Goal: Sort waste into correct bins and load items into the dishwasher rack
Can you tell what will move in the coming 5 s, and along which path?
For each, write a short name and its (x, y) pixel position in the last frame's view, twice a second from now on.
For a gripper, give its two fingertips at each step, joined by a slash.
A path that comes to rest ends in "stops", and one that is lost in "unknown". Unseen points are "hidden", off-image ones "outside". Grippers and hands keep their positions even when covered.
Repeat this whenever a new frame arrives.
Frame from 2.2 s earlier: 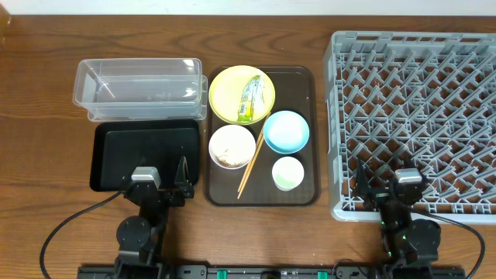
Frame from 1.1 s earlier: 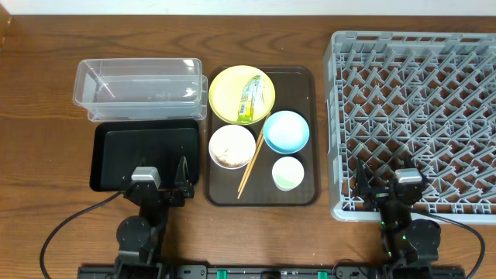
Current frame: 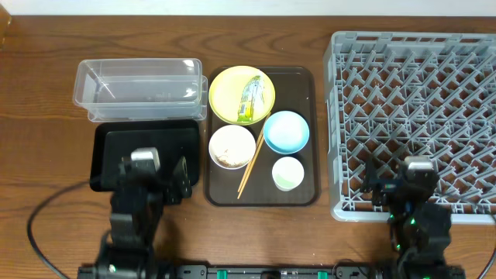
green and yellow snack wrapper: (250, 98) (250, 98) (250, 98) (250, 98) (250, 98) (243, 89) (202, 77) (164, 86) (171, 91) stops
robot's left gripper: (145, 162)/(184, 160) (157, 143)/(195, 141) (188, 90)/(224, 92) (237, 79)/(268, 86) (244, 93)/(267, 98) (251, 101)/(252, 101) (187, 64)/(188, 64) (147, 85)/(159, 69) (156, 84)/(175, 70) (227, 133)/(249, 134) (245, 152)/(262, 155)
robot's right gripper: (369, 156)/(413, 156) (369, 140)/(413, 140) (365, 137)/(408, 136) stops

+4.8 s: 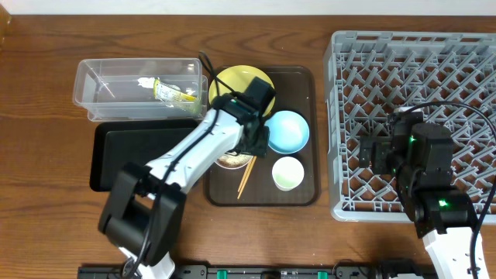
pale pink bowl: (232, 146) (232, 146) (232, 146) (222, 142) (189, 136) (177, 142) (169, 143) (169, 145) (165, 139) (165, 142) (190, 143)
leftover rice: (232, 152) (232, 152) (232, 152) (221, 148) (186, 144) (169, 158) (165, 166) stops
robot's left gripper: (241, 146)/(262, 150) (249, 154)/(260, 156) (253, 155)/(254, 156) (248, 143)/(248, 144) (201, 133)/(202, 132) (176, 137)/(176, 137) (162, 129)/(162, 128) (159, 128)/(159, 127) (157, 124)/(157, 124) (155, 125)/(155, 124) (194, 129)/(194, 129)

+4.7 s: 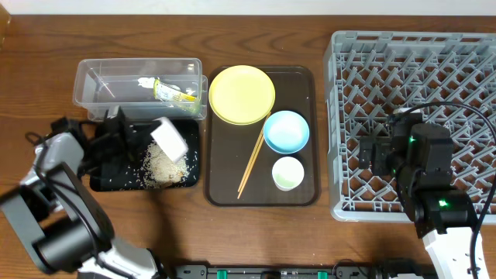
pale pink bowl: (169, 139) (209, 146) (222, 153) (228, 158) stops
white cup: (288, 174) (288, 174) (288, 174) (288, 174) (288, 174) (287, 175) (280, 160) (262, 99) (291, 113) (296, 119) (296, 121)
robot's left gripper: (160, 124)/(160, 123) (226, 141)/(226, 141) (247, 158)/(251, 159) (240, 141)/(257, 146) (244, 138)/(263, 142) (266, 161)/(282, 167) (271, 172)/(272, 172) (251, 97)/(251, 97) (283, 120)/(283, 119) (288, 126)/(288, 126) (288, 127)/(288, 127)
robot's right gripper: (362, 139)/(405, 137) (362, 139)/(405, 137) (362, 139)/(405, 137) (362, 139)/(405, 137) (362, 139)/(405, 137) (362, 139)/(405, 137) (362, 139)/(405, 137) (327, 138)/(360, 124) (294, 139)/(309, 108) (294, 139)/(301, 108) (294, 137)/(299, 111)

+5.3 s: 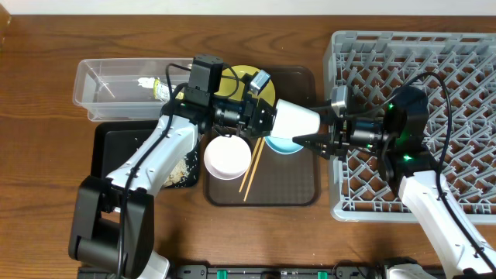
white cup: (296, 121) (329, 117) (371, 123) (415, 145) (403, 146) (397, 146) (397, 146) hidden hidden (397, 146) (397, 146)
light blue bowl: (286, 132) (286, 132) (286, 132) (286, 132) (286, 132) (286, 132) (286, 132) (288, 128) (298, 114) (354, 45) (383, 39)
robot's left gripper: (287, 129)/(290, 125) (243, 124)/(254, 118) (191, 126)/(208, 122) (186, 125)/(203, 122) (184, 127)/(205, 123) (162, 148)/(186, 142) (148, 152)/(173, 142) stops
robot's right gripper: (295, 136)/(298, 114) (310, 129)/(322, 119) (373, 134)/(396, 135) (408, 145)/(433, 152) (388, 139)/(425, 151) (373, 106)/(406, 112) (300, 113)/(325, 103) (297, 127)/(306, 125) (318, 110)/(318, 110) (388, 34)/(388, 34) (403, 35)/(403, 35)

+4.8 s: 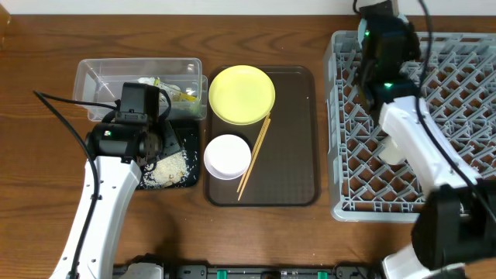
pale pink bowl: (227, 157) (227, 157) (227, 157) (227, 157) (227, 157) (234, 149) (270, 111) (339, 76) (431, 42) (437, 42) (420, 50)
light blue bowl: (383, 33) (383, 53) (366, 65) hidden (357, 74) stops
robot's left gripper: (148, 151)/(173, 140) (148, 150)/(173, 140) (148, 150)/(173, 140) (146, 152)/(172, 142) (119, 164)/(143, 149) stops
robot's right gripper: (406, 27)/(406, 27) (398, 46)/(398, 46) (382, 64)/(384, 64) (339, 74)/(365, 67) (264, 119)/(283, 111) (244, 157)/(253, 154) (274, 121)/(274, 121) (384, 50)/(384, 50) (464, 30)/(464, 30) (450, 49)/(450, 49) (429, 48)/(429, 48)

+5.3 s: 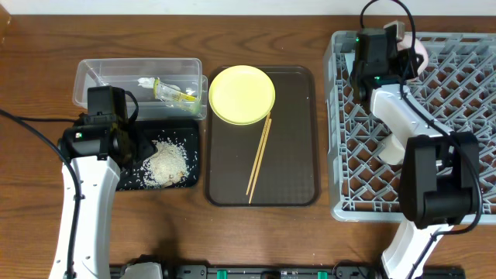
pale pink bowl: (411, 54) hidden hidden (390, 81) stops
wooden chopstick: (260, 161) (260, 161) (260, 161) (260, 161) (264, 161) (279, 159) (303, 148) (353, 131) (342, 120) stops
robot's right gripper: (420, 60)/(420, 60) (385, 72)/(408, 69) (285, 112)/(302, 107) (259, 149)/(275, 147) (264, 154)/(277, 153) (276, 155)/(276, 155) (304, 131)/(304, 131) (358, 125)/(358, 125) (343, 117)/(354, 116) (276, 114)/(292, 110) (254, 156)/(268, 154)

